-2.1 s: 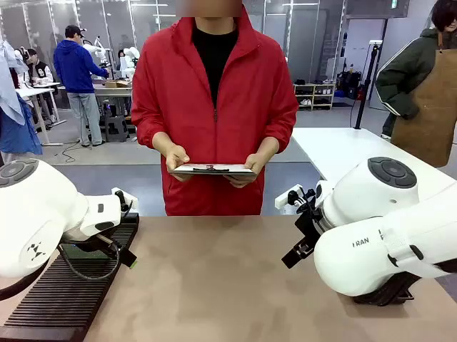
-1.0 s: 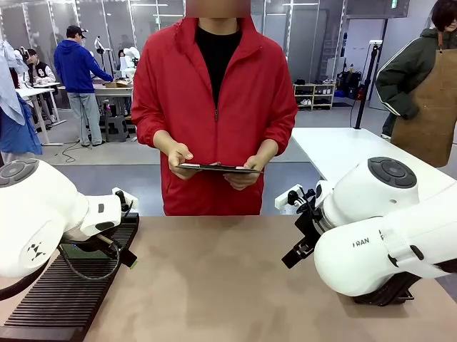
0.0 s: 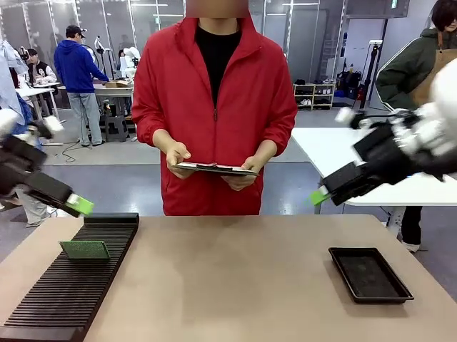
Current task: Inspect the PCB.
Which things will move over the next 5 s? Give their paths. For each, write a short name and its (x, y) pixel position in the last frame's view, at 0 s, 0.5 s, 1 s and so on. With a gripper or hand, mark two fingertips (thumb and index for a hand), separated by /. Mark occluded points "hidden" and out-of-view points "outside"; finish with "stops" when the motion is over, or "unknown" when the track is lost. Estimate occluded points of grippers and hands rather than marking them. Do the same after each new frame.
robot's left gripper: (91, 211)/(83, 212) outside outside outside outside outside (42, 218)/(31, 194) (55, 232)/(47, 204) (53, 234)/(48, 205) (50, 243)/(60, 213) (60, 245)/(69, 218)
robot's right gripper: (334, 203)/(314, 201) (421, 206)/(423, 181) outside outside outside stops

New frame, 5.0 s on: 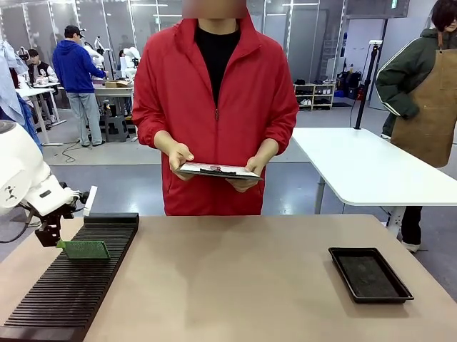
green circuit board: (85, 250) (85, 250) (87, 249) (84, 248) (76, 236) (66, 217) (65, 213) (81, 204) (115, 185) (126, 181) (129, 181)
hand on the right: (247, 170)/(228, 180) (247, 170)/(228, 180) (245, 169)/(227, 179) (245, 168)/(229, 179) (246, 168)/(231, 179) (246, 168)/(231, 178) (246, 168)/(232, 178) (245, 167)/(233, 178) (246, 167)/(235, 177) stops
robot's left gripper: (60, 245)/(69, 218) (72, 242)/(74, 233) (73, 246)/(73, 245) (69, 251)/(70, 249) (56, 237)/(57, 236) (49, 226)/(49, 225) (56, 229)/(56, 228) (65, 216)/(65, 216) (110, 191)/(110, 192) (125, 187)/(126, 188) (125, 188)/(125, 188)

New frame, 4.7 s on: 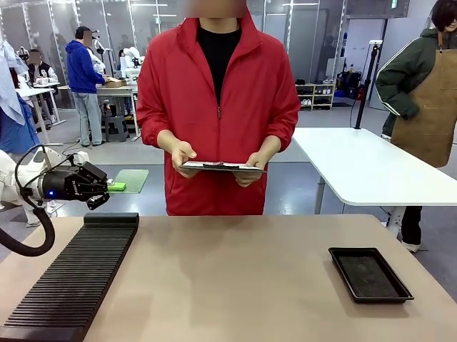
green circuit board: (129, 181) (129, 181) (129, 181) (129, 181) (129, 181) (129, 181) (129, 181) (129, 180) (134, 178) (144, 172) (161, 152)
clipboard with paper: (221, 166) (221, 166) (221, 165) (222, 163) (233, 161) (233, 160) (228, 152) (220, 158) (220, 166) (224, 173) (226, 173)
red pen: (219, 164) (219, 163) (218, 162) (220, 162) (230, 158) (228, 158) (224, 148) (216, 155) (216, 165) (220, 173) (221, 174)
hand on the left: (194, 155)/(197, 172) (194, 156)/(197, 172) (194, 156)/(197, 172) (193, 152)/(195, 170) (134, 165)/(146, 170) (118, 165)/(109, 177) (122, 172)/(112, 178) (123, 172)/(113, 178) (129, 170)/(119, 175) (140, 163)/(130, 168) (161, 145)/(154, 153)
hand on the right: (248, 165)/(235, 174) (243, 162)/(235, 173) (238, 159)/(234, 172) (241, 157)/(241, 172) (251, 157)/(250, 167) (248, 155)/(246, 169) (239, 149)/(234, 157) (236, 152)/(234, 166) (238, 156)/(240, 171) (242, 161)/(249, 174) (244, 162)/(252, 175)
robot's left gripper: (126, 188)/(126, 188) (125, 188)/(125, 188) (125, 188)/(125, 188) (125, 188)/(125, 188) (125, 188)/(125, 188) (125, 188)/(125, 188) (125, 188)/(125, 189) (125, 186)/(126, 191) (120, 176)/(123, 198) (119, 175)/(123, 199) (117, 173)/(122, 201)

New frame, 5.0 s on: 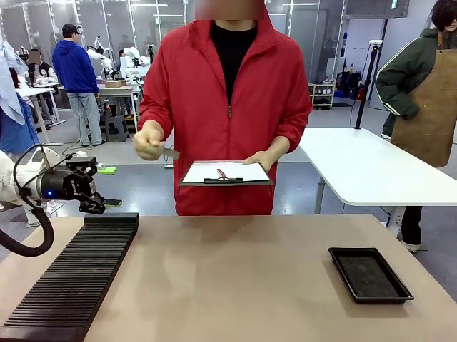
green circuit board: (161, 152) (213, 125) (221, 122) (224, 120) (227, 119) (234, 125) (241, 131) (233, 128) (234, 129) (257, 140) (268, 147)
clipboard with paper: (226, 173) (226, 165) (224, 163) (225, 164) (227, 165) (232, 165) (237, 166) (239, 165) (236, 164) (228, 164) (225, 163)
red pen: (221, 174) (221, 165) (220, 162) (221, 163) (223, 164) (228, 165) (233, 165) (235, 164) (231, 163) (223, 162) (220, 162)
hand on the left: (161, 145)/(154, 153) (194, 124)/(190, 135) (202, 118)/(199, 130) (203, 118)/(202, 128) (206, 119)/(207, 126) (215, 124)/(217, 131) (225, 129)/(227, 135) (221, 126)/(225, 133) (226, 127)/(229, 135) (243, 138)/(243, 145) (250, 144)/(248, 152)
hand on the right: (244, 162)/(252, 175) (245, 157)/(248, 174) (244, 155)/(247, 174) (245, 156)/(248, 174) (247, 156)/(250, 175) (251, 156)/(253, 175) (254, 157)/(257, 175) (255, 157)/(257, 175) (250, 156)/(251, 174) (244, 155)/(242, 173) (246, 154)/(240, 172)
robot's left gripper: (117, 173)/(122, 201) (117, 173)/(122, 201) (117, 173)/(122, 201) (116, 173)/(121, 201) (33, 167)/(44, 202) outside outside stops

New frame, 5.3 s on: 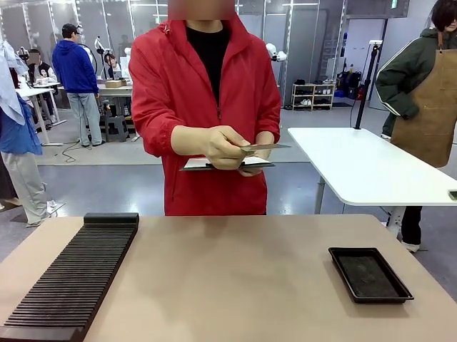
green circuit board: (265, 147) (264, 149) (272, 152) (275, 156) stops
clipboard with paper: (226, 163) (239, 164) (243, 165) (246, 166) (243, 167) (241, 167) (242, 167) (243, 167) (243, 168) (242, 168) (240, 169)
red pen: (221, 162) (235, 163) (238, 164) (241, 165) (239, 166) (237, 167) (238, 166) (239, 167) (239, 167) (237, 167) (234, 169)
hand on the left: (248, 144)/(246, 152) (249, 145)/(244, 154) (257, 148)/(252, 157) (260, 152)/(255, 161) (258, 153)/(253, 162) (256, 154)/(251, 163) (256, 153)/(251, 162) (257, 155)/(252, 163) (257, 155)/(252, 163) (257, 155)/(252, 163) (242, 144)/(245, 166)
hand on the right: (246, 155)/(241, 172) (252, 157)/(252, 174) (259, 155)/(258, 174) (267, 153)/(262, 175) (268, 153)/(260, 175) (267, 153)/(260, 175) (268, 153)/(261, 175) (268, 154)/(261, 175) (268, 154)/(261, 175) (264, 155)/(258, 175) (257, 156)/(256, 176)
robot's right gripper: (449, 194)/outside (367, 162)/(365, 113) (311, 171)/(305, 126) (275, 175)/(271, 132) (259, 166)/(258, 144) (258, 157)/(257, 152) (259, 157)/(259, 156) stops

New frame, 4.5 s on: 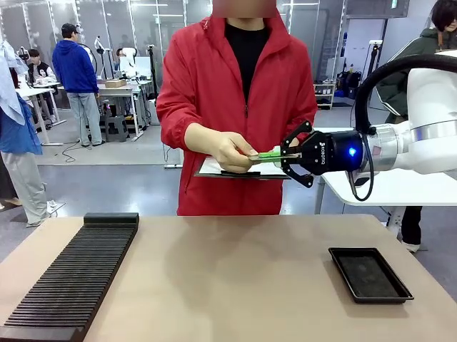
green circuit board: (273, 158) (273, 158) (273, 158) (298, 167) (346, 197) (386, 230) (385, 238) (380, 247) (373, 257) (369, 262) (364, 268)
clipboard with paper: (242, 168) (240, 169) (237, 170) (239, 169) (238, 165) (237, 160) (240, 154) (235, 157) (223, 160) stops
red pen: (237, 167) (234, 169) (231, 170) (233, 168) (234, 163) (234, 152) (235, 130) (230, 135) (225, 137) (218, 136) (211, 135)
hand on the left: (257, 155)/(252, 163) (242, 144)/(245, 166) (227, 134)/(239, 168) (224, 144)/(226, 158) (230, 152)/(224, 158) (237, 151)/(231, 156) (242, 134)/(242, 144) (235, 139)/(235, 149) (231, 142)/(231, 151) (224, 141)/(223, 149) (217, 140)/(215, 148)
hand on the right: (264, 155)/(258, 175) (257, 156)/(256, 176) (251, 157)/(253, 176) (252, 157)/(255, 175) (253, 156)/(256, 172) (255, 153)/(254, 166) (256, 151)/(251, 160) (251, 152)/(249, 164) (240, 153)/(239, 167) stops
robot's right gripper: (260, 158)/(260, 157) (260, 158)/(260, 157) (260, 158)/(260, 157) (274, 170)/(273, 169) (349, 210)/(349, 209) (378, 242)/(378, 241) (378, 247)/(378, 246) (371, 260)/(371, 259) (368, 267)/(368, 267) (362, 275)/(362, 274) (367, 277)/(354, 268)

